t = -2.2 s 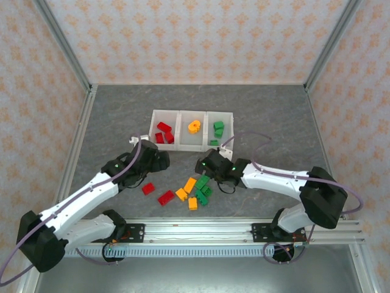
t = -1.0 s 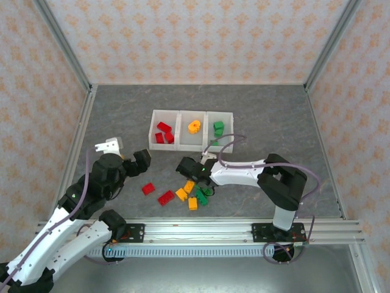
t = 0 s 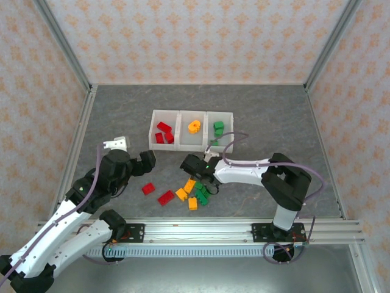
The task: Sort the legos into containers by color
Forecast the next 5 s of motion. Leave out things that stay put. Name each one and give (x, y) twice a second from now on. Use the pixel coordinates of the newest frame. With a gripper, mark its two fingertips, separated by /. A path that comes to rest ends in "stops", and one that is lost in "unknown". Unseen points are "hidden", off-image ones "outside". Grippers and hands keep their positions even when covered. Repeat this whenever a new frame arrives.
long green brick: (202, 182) (201, 182) (206, 178) (216, 173) (225, 180) (233, 186) (233, 185) (227, 163) hidden (224, 135) hidden
robot's left gripper: (128, 157)/(150, 153) (128, 157)/(151, 153) (129, 157)/(151, 153) (129, 157)/(152, 153) (129, 157)/(152, 153) (131, 158)/(154, 154) (131, 158)/(154, 154) (131, 158)/(154, 154) (134, 158)/(157, 156) (137, 158)/(159, 157) (139, 158)/(162, 157)
robot's right gripper: (199, 173)/(213, 177) (201, 173)/(211, 175) (206, 167)/(212, 168) (214, 139)/(219, 140) (217, 137)/(233, 138) (224, 173)/(241, 177) (232, 181)/(240, 183) (222, 153)/(228, 154) (218, 125)/(223, 125) (214, 129)/(232, 126) (209, 141)/(230, 139)

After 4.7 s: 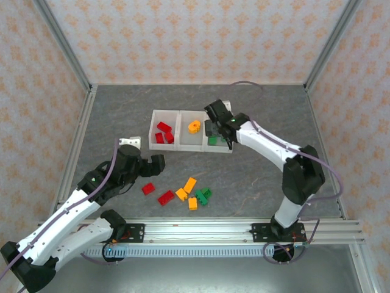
robot's right gripper: (212, 127)/(233, 125) (202, 163)/(220, 159) (208, 198)/(218, 195) (204, 204)/(212, 202) (201, 203)/(208, 201) (198, 200)/(205, 198) (198, 197)/(202, 195) (192, 182)/(196, 181) (203, 141)/(207, 140) (217, 136)/(221, 135) (217, 138)/(225, 137)

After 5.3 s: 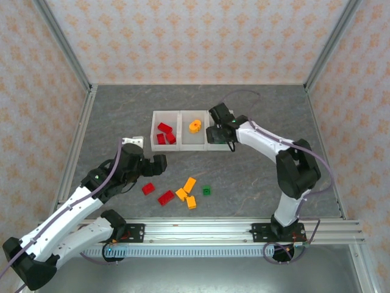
square green brick: (207, 190) (207, 190) (207, 190) hidden hidden hidden hidden hidden hidden (221, 139) (221, 139)
robot's left gripper: (140, 159)/(163, 158) (161, 167)/(183, 168) (195, 178)/(214, 181) (202, 186)/(217, 188) (202, 188)/(214, 190) (203, 188)/(209, 189) (204, 157)/(210, 157) (216, 128)/(222, 128) (212, 121)/(226, 121) (202, 121)/(224, 121) (186, 157)/(208, 159)
robot's right gripper: (213, 136)/(230, 133) (227, 137)/(250, 136) (231, 156)/(252, 156) (231, 157)/(252, 156) (231, 156)/(252, 156) (232, 155)/(253, 155) (237, 151)/(258, 153) (240, 149)/(262, 151) (236, 151)/(257, 152) stops

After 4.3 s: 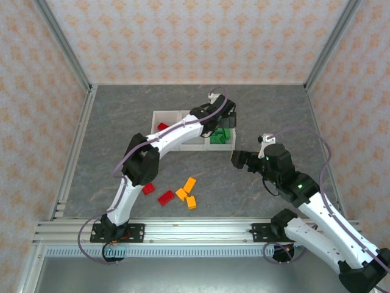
robot's left gripper: (208, 117)/(229, 117) (185, 138)/(207, 138) (186, 187)/(206, 188) (183, 205)/(201, 203) (182, 208)/(199, 207) (182, 207)/(194, 206) (183, 203)/(196, 203) (189, 191)/(201, 191) (185, 190)/(200, 192) (186, 193)/(197, 198) (188, 195)/(194, 197)

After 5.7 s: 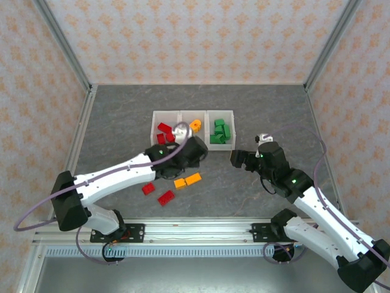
rounded orange brick: hidden (196, 128) (196, 130) (196, 133) (196, 136) stops
robot's left gripper: (186, 153)/(193, 153) (183, 117)/(190, 116) (187, 123)/(197, 122) (177, 127)/(198, 124) (171, 151)/(192, 148) (173, 176)/(191, 177) (172, 180)/(189, 182) (172, 184)/(187, 187) (175, 183)/(185, 185) (174, 178)/(183, 179) (182, 141)/(192, 142)
robot's right gripper: (235, 152)/(256, 154) (236, 152)/(257, 153) (236, 152)/(257, 153) (236, 152)/(257, 153) (230, 155)/(250, 156) (226, 162)/(245, 163) (227, 160)/(247, 162) stops

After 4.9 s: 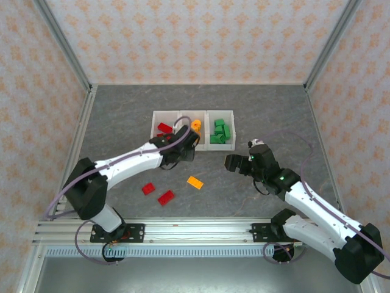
robot's left gripper: (180, 150)/(189, 151) (186, 133)/(195, 134) (178, 128)/(196, 128) (179, 144)/(201, 146) (161, 163)/(183, 160) (138, 157)/(158, 154) (124, 158)/(142, 155) stops
robot's right gripper: (229, 159)/(249, 162) (230, 158)/(250, 161) (230, 157)/(250, 161) (230, 158)/(250, 161) (213, 168)/(232, 166) (189, 185)/(205, 174) (190, 187)/(202, 176) (189, 187)/(196, 180) (191, 183)/(195, 180) (187, 156)/(191, 154) (191, 126)/(195, 125)

